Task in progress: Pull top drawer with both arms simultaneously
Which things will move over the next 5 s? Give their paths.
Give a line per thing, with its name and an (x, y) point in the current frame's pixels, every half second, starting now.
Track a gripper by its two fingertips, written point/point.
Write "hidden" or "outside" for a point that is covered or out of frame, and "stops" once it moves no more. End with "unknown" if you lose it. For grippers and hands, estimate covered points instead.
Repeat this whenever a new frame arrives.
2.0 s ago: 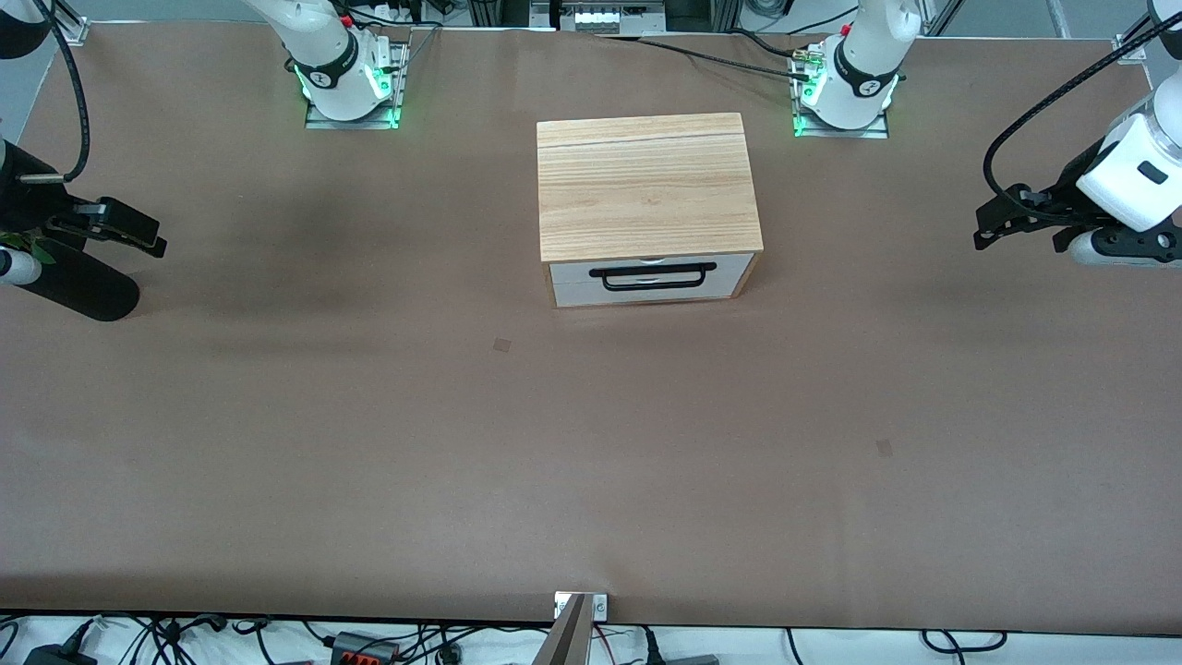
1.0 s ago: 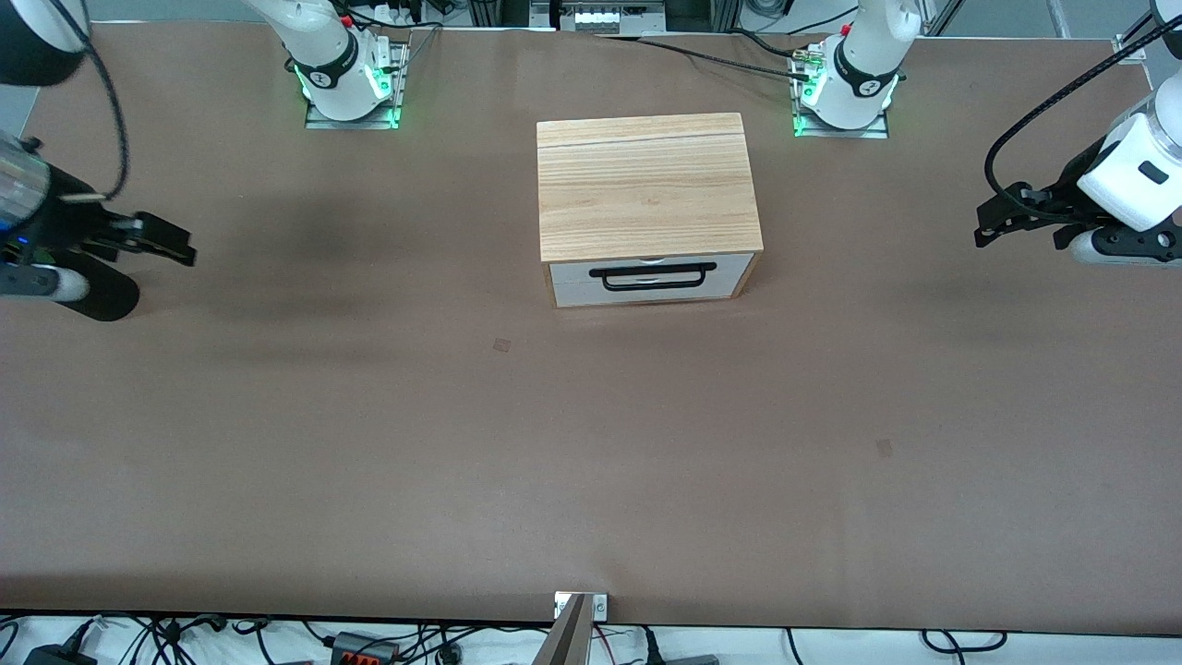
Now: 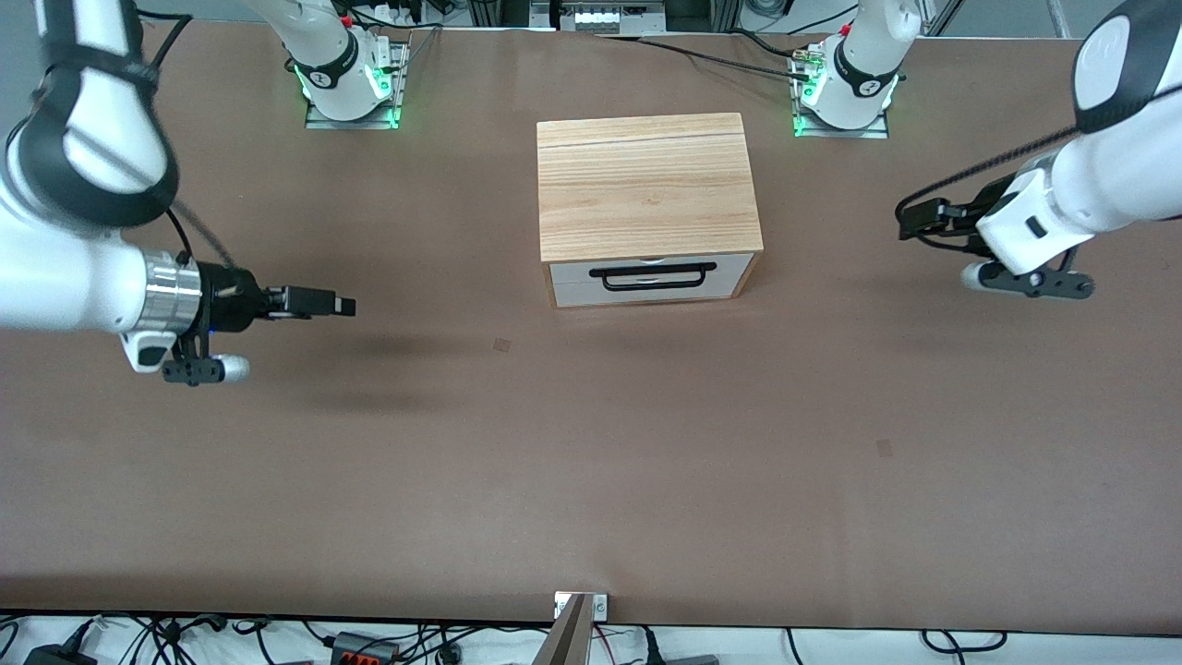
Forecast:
robot's left gripper: (900, 233)/(962, 242) (847, 263)/(881, 276) (811, 308)/(817, 320) (769, 315)/(764, 323) (732, 291)/(726, 303) (706, 278)/(701, 292) (694, 276)/(691, 285) (691, 277)/(690, 281) (691, 277)/(690, 281) (689, 279)/(688, 283) (689, 300)/(688, 304)
robot's right gripper: (314, 312)/(353, 309) (397, 330)/(413, 333) (513, 338)/(532, 335) (573, 332)/(592, 329) (597, 317)/(619, 310) (608, 302)/(628, 295) (614, 289)/(627, 285) (616, 287)/(622, 284) (616, 287)/(622, 284) (614, 287)/(620, 285) (607, 308)/(612, 305)

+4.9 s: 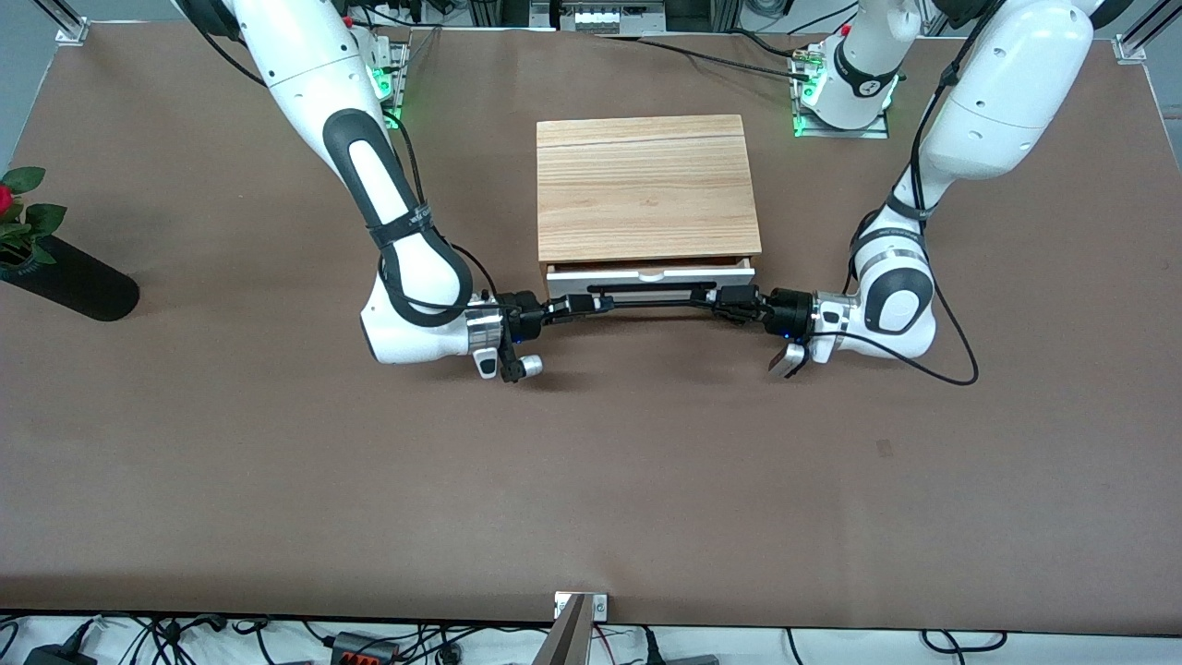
wooden drawer with white front and black handle: (650, 236) (650, 252) (650, 263) (650, 275) (650, 284) (650, 291) stops
robot's left gripper: (689, 296)/(688, 300) (690, 311)/(689, 314) (689, 320)/(688, 323) (687, 338)/(686, 340) (690, 353)/(689, 355) (702, 371)/(700, 375) (731, 385)/(723, 392) (767, 377)/(781, 390) (845, 375)/(885, 399) (908, 323)/(969, 342) (975, 264)/(1051, 279)
robot's right gripper: (607, 304)/(613, 301) (606, 319)/(611, 316) (605, 327)/(610, 324) (598, 339)/(601, 337) (591, 347)/(593, 346) (558, 366)/(575, 363) (512, 387)/(540, 391) (439, 396)/(486, 403) (344, 377)/(401, 385) (260, 359)/(322, 373) (204, 348)/(267, 368)

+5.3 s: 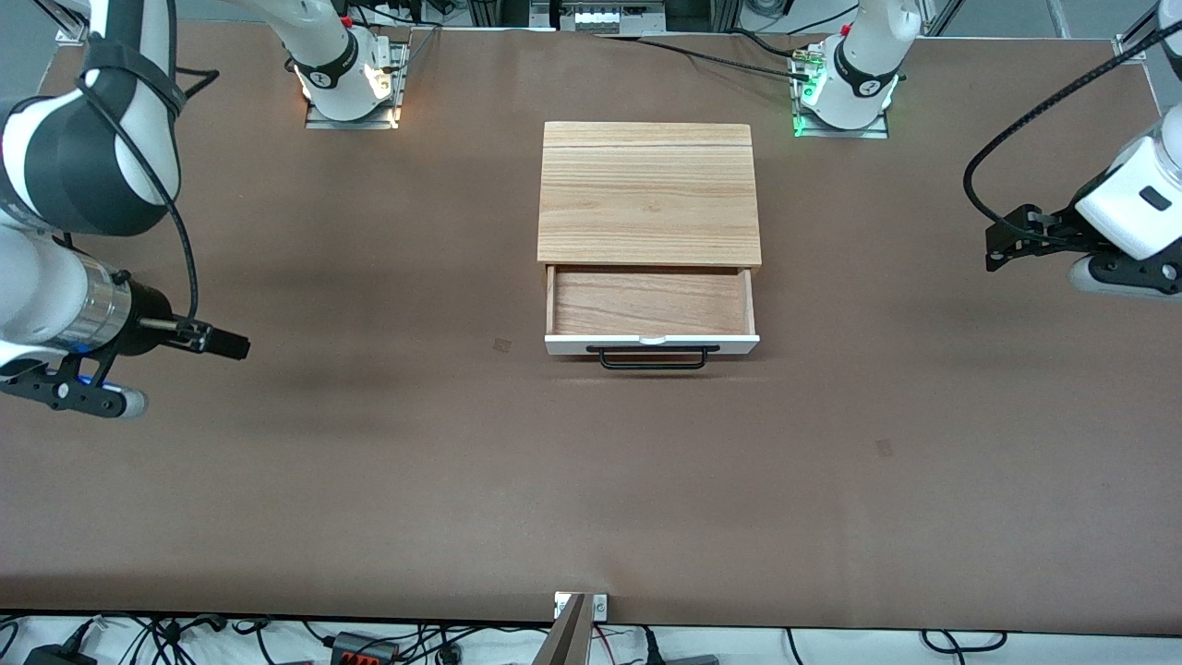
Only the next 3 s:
robot's left gripper: (990, 264)/(1069, 273) (998, 248)/(1077, 252) (995, 239)/(1074, 243) (986, 231)/(1063, 236) stops
robot's right gripper: (178, 332)/(242, 349) (175, 299)/(242, 304) (148, 278)/(215, 283) (148, 255)/(216, 260) (153, 240)/(220, 245) stops

